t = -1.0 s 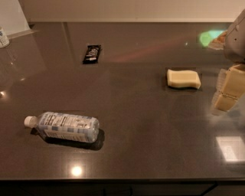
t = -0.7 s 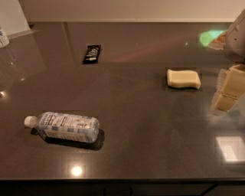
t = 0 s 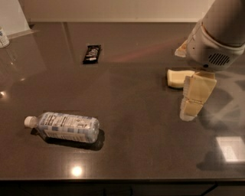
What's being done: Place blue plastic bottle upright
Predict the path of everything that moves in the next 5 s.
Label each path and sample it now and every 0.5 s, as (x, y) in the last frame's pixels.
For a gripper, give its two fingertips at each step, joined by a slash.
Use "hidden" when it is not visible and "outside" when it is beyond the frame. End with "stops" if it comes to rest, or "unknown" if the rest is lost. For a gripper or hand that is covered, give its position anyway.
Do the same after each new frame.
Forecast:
clear plastic bottle with blue label: (64, 127) (64, 127) (64, 127) (64, 127) (64, 127) (64, 127) (64, 127) (65, 126) (65, 124) (65, 112) (65, 93)
robot gripper with tan fingers: (186, 118)/(176, 54) (154, 124)/(149, 62) (124, 127)/(125, 66) (101, 133)/(105, 72) (78, 140)/(85, 77) (62, 144)/(72, 85) (55, 146)/(67, 93) (53, 145)/(65, 102) (56, 138)/(63, 114) (56, 124)/(62, 102) (57, 105)/(64, 84)

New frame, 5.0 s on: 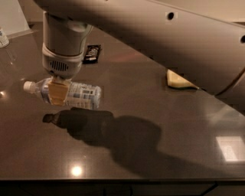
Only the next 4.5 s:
clear plastic bottle with blue label: (65, 93) (67, 79) (65, 71) (64, 65) (68, 64) (80, 66) (89, 69) (94, 71) (96, 73) (95, 75)
robot gripper with tan fingers: (57, 105)/(64, 84) (62, 89)/(68, 68) (58, 80)/(65, 59) (55, 74)/(63, 53) (59, 70)/(69, 52) (72, 73)/(80, 55) (81, 76)/(88, 58) (86, 79)/(94, 61) (88, 82)/(95, 64) (87, 83)/(95, 63)

